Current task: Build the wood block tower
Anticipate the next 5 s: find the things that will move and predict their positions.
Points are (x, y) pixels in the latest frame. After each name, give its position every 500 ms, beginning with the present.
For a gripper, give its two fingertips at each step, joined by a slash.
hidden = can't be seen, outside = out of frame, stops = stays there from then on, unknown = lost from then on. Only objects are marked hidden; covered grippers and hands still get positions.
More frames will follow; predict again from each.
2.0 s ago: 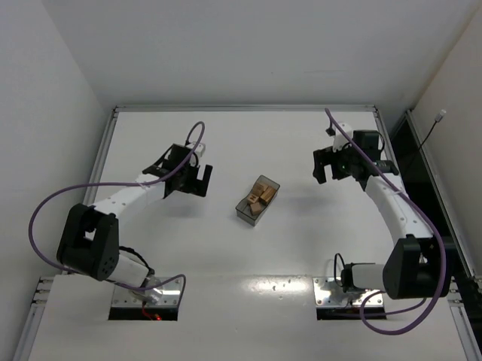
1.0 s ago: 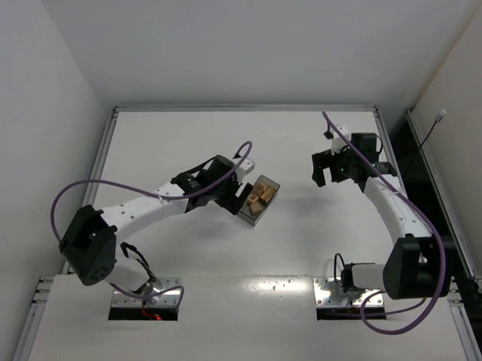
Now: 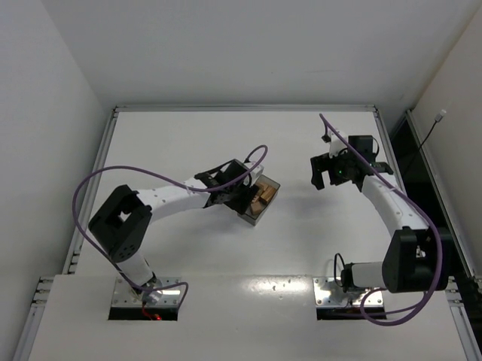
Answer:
smoky transparent plastic bin: (258, 200) (252, 198) (229, 183) (218, 179) (242, 200) (241, 205) (242, 209) (233, 198) (226, 191) (218, 189) (215, 188)
plain rectangular wood block: (259, 190) (255, 189) (236, 178) (222, 175) (252, 204) (279, 235) stops
grooved long wood block: (267, 195) (267, 196) hidden hidden hidden (242, 206) (249, 209) hidden hidden hidden (252, 227)
small wood cube: (252, 199) (252, 199) hidden hidden hidden hidden (241, 216) hidden hidden (277, 203) (277, 203)
small wood cube: (256, 208) (251, 207) (232, 196) hidden hidden hidden hidden hidden hidden (259, 251) (259, 251)
robot's left gripper: (237, 202)/(247, 209) (240, 207)/(240, 207) (211, 185)/(211, 185) (202, 188)/(202, 188) (231, 207)/(231, 207) (219, 211)/(219, 211) (222, 213)/(222, 213) (210, 207)/(210, 207) (210, 205)/(210, 205) (204, 204)/(204, 204) (196, 202)/(196, 202)

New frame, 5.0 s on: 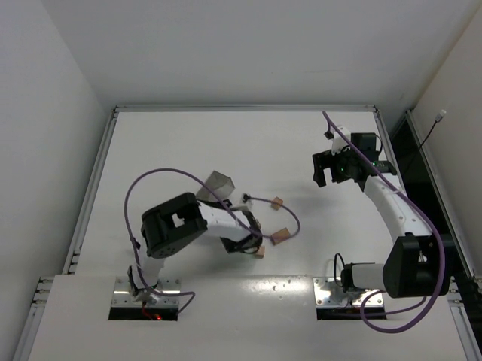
smoky transparent plastic bin: (215, 188) (229, 207) (210, 212) (204, 206) (199, 196) (213, 179) (202, 157) (159, 136) (134, 129) (144, 138) (139, 138)
robot's left gripper: (196, 202)/(196, 202) (211, 214)/(211, 214) (194, 216)/(194, 216) (183, 213)/(183, 213) (178, 204)/(178, 204) (196, 193)/(196, 193) (202, 171)/(202, 171) (145, 147)/(145, 147) (129, 138)/(129, 138) (135, 143)/(135, 143) (122, 144)/(130, 144)
robot's right gripper: (314, 178)/(337, 169) (313, 176)/(335, 167) (312, 176)/(334, 167) (308, 178)/(329, 169) (304, 178)/(325, 168) (303, 180)/(324, 169) (302, 180)/(323, 169) (298, 182)/(317, 170) (296, 183)/(314, 172) stops

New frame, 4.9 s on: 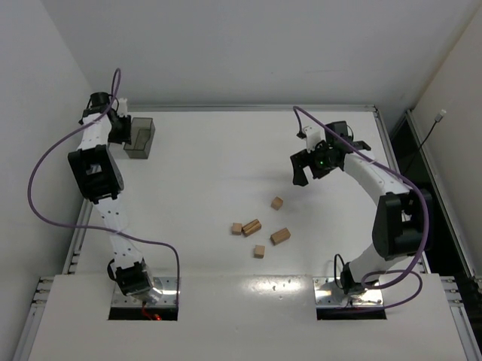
plain rectangular wood block: (280, 236) (280, 236) (280, 236) (280, 236) (280, 236) (280, 236) (281, 236) (282, 236) hidden (257, 187) (251, 197)
robot's left gripper: (125, 142)/(131, 142) (114, 128)/(129, 128) (151, 136)/(166, 141) (155, 157)/(172, 162) (146, 156)/(164, 161) (140, 157)/(158, 161) (137, 157)/(156, 160) (137, 157)/(155, 160) (139, 157)/(158, 160) (147, 163)/(169, 164) (152, 164)/(173, 165)
robot's right gripper: (294, 183)/(311, 172) (292, 182)/(310, 171) (281, 188)/(293, 171) (281, 228)/(278, 211) (278, 247)/(272, 236) (274, 246)/(270, 236) (275, 247)/(272, 237) (276, 244)/(274, 238) (251, 207)/(251, 201) (251, 185)/(253, 180) (249, 196)/(249, 191)

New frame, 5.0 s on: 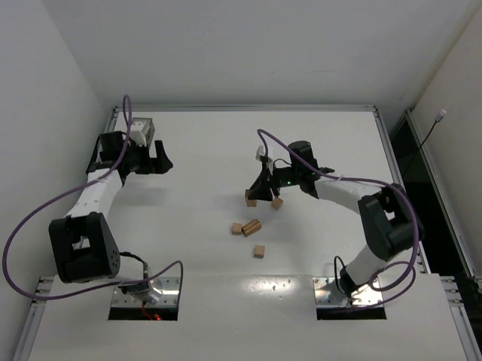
plain rectangular wood block: (251, 198) (252, 197) (250, 197) (247, 195) (245, 195) (243, 194) (243, 193) (242, 193) (242, 194) (240, 195) (239, 199)
robot's left gripper: (152, 164)/(173, 165) (151, 163)/(173, 164) (180, 166)/(199, 173) (226, 189)/(237, 206) (229, 185)/(239, 206) (234, 182)/(244, 200) (238, 184)/(244, 195) (237, 184)/(244, 197) (238, 185)/(245, 198) (241, 193)/(244, 198) (240, 198)/(242, 202)
robot's right gripper: (249, 196)/(249, 192) (251, 197)/(251, 192) (250, 201)/(250, 196) (245, 192)/(244, 187) stops

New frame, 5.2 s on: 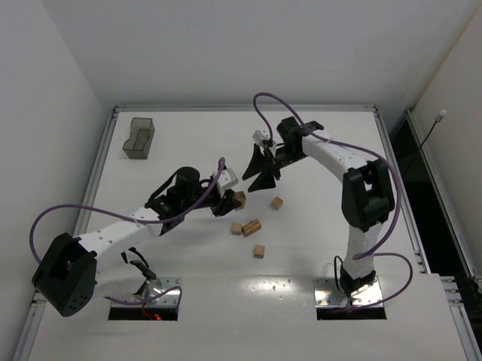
plain rectangular wood block: (239, 200) (240, 196) (245, 187) (248, 172) (248, 187) (246, 187) (248, 186) stops
robot's left gripper: (240, 199)/(242, 204) (242, 196)/(244, 201) (245, 187)/(248, 192) (248, 168)/(252, 171) (248, 183)/(252, 186) (245, 183)/(249, 184) (247, 181)/(252, 183) (250, 186)/(255, 188) (246, 195)/(257, 199) (242, 202)/(253, 207) (229, 190)/(242, 195)
robot's right gripper: (248, 189)/(244, 181) (262, 182)/(260, 172) (278, 173)/(280, 164) (282, 171)/(284, 162) (281, 173)/(284, 164) (281, 172)/(284, 164) (281, 173)/(283, 163) (281, 174)/(284, 163) (281, 174)/(284, 163) (282, 175)/(285, 165) (287, 173)/(293, 162)

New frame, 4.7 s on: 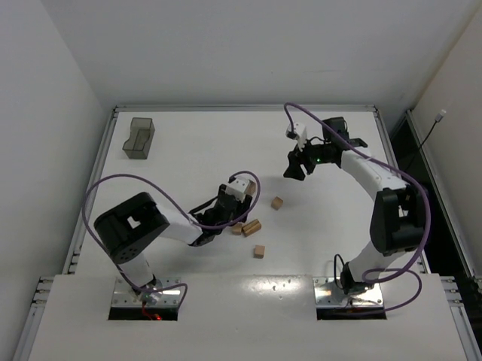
grooved long wood block: (252, 227) (252, 227) (252, 227) hidden (252, 227) (252, 227) (252, 227) (251, 226) (249, 211) (244, 193) (238, 186)
robot's left gripper: (237, 199)/(249, 205) (205, 176)/(222, 180) (165, 170)/(187, 170) (159, 178)/(182, 181) (151, 181)/(174, 182) (151, 183)/(173, 182) (152, 184)/(174, 183) (152, 184)/(174, 183) (168, 178)/(186, 183) (201, 176)/(208, 190) (221, 177)/(224, 196)
robot's right gripper: (284, 175)/(289, 166) (289, 163)/(296, 147) (276, 175)/(276, 149) (259, 231)/(255, 223) (250, 233)/(246, 223) (257, 229)/(252, 218) (259, 230)/(254, 220) (257, 228)/(255, 225) (256, 215)/(256, 210) (247, 193)/(247, 188) (242, 192)/(241, 187)

